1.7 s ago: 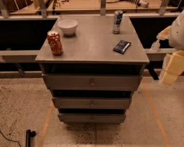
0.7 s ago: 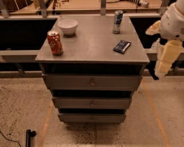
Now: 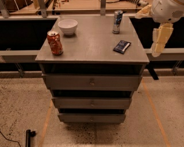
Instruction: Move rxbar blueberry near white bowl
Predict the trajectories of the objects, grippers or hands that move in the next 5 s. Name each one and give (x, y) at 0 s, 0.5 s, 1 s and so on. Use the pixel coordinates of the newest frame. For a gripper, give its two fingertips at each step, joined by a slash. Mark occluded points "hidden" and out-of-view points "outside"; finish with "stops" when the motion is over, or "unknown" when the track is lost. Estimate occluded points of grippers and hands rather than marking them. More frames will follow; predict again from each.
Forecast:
robot gripper: (135, 17)/(155, 56) (135, 19)/(157, 56) (135, 21)/(160, 55) (134, 23)/(161, 55) (131, 23)/(159, 55) (124, 24)/(154, 51) (118, 28)/(149, 49) (116, 31)/(149, 48) (115, 32)/(148, 48) stops

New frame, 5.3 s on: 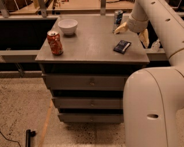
dark blue rxbar blueberry bar: (122, 47) (122, 47) (122, 47) (123, 47) (125, 48) (125, 48) (125, 48) (123, 43) (121, 36) (119, 31) (113, 29)
robot gripper: (114, 33)/(147, 48) (112, 37)/(143, 49) (113, 40)/(139, 50) (117, 44)/(133, 51) (119, 46)/(131, 50) (119, 46)/(131, 50) (120, 46)/(131, 50) (118, 40)/(128, 47) (117, 31)/(125, 41) (115, 24)/(122, 36) (110, 22)/(116, 34)

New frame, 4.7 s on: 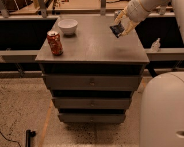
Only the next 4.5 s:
dark blue rxbar blueberry bar: (118, 30) (111, 29) (104, 29) (98, 29) (93, 30) (87, 30) (83, 29) (82, 31) (81, 35) (80, 37)
robot gripper: (114, 23)/(121, 36) (108, 21)/(114, 34) (102, 21)/(106, 34) (96, 21)/(99, 35) (91, 22)/(94, 35) (85, 22)/(89, 35) (81, 22)/(85, 34) (79, 20)/(82, 34) (82, 13)/(88, 35) (89, 3)/(96, 36)

